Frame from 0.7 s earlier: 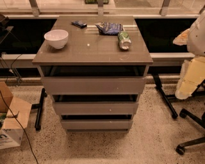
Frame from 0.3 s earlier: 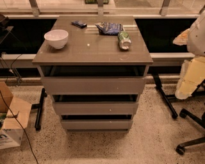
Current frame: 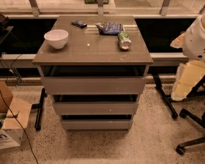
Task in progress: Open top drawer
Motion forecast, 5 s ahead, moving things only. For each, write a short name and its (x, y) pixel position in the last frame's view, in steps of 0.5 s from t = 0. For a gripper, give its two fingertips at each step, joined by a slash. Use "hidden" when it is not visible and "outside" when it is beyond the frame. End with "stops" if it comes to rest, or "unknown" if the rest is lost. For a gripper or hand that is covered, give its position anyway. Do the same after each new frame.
gripper with yellow fingers: (176, 99)/(171, 45) (162, 104)/(159, 54) (149, 105)/(150, 61) (138, 105)/(142, 65) (136, 105)/(140, 68) (130, 106)/(134, 72) (125, 105)/(130, 72) (121, 101)/(126, 71) (117, 98)/(122, 70) (115, 93)/(120, 75) (116, 88)/(118, 80)

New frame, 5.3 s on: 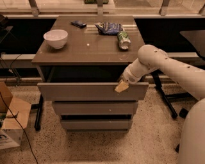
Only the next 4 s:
gray drawer: (93, 85) (93, 87) (93, 88) (93, 88) (93, 88) (93, 90) (93, 93) (93, 96) (93, 97)
gripper with yellow fingers: (116, 90)/(117, 83) (117, 93)/(117, 87) (116, 95)/(116, 89) (119, 104)/(118, 87) (122, 114)/(119, 85) (120, 109)/(118, 94) (121, 111)/(118, 98) (123, 119)/(120, 100) (126, 129)/(123, 101)

